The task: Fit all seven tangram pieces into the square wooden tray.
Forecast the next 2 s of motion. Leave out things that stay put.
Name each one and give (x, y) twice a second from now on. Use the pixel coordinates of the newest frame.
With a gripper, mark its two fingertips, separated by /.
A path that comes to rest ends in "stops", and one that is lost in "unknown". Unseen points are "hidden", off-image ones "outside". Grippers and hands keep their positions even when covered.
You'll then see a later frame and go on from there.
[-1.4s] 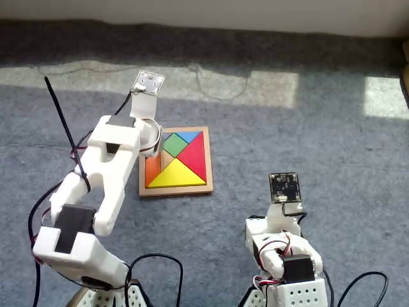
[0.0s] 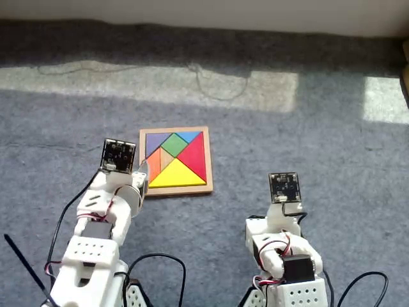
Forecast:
left gripper: (145, 161)/(128, 163) (141, 176)/(123, 178) (137, 190)/(121, 191) (129, 195)/(120, 195) (124, 198)/(120, 197)

